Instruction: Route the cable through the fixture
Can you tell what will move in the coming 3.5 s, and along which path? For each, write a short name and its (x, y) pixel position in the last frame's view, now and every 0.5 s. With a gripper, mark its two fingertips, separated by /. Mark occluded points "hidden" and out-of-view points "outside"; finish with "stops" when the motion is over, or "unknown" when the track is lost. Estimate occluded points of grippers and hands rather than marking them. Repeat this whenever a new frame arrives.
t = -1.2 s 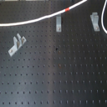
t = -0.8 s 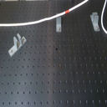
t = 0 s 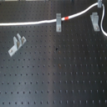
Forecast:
white cable with red tape: (64, 19) (60, 20) (60, 20) (59, 20) (57, 21) (56, 21) (54, 21) (54, 22)
robot gripper: (100, 7)/(99, 5) (94, 10)/(94, 7) (90, 11)/(90, 9) (85, 13)/(85, 10) (82, 15)/(82, 12) (78, 17)/(78, 14) (75, 21)/(75, 18) (75, 24)/(75, 21)

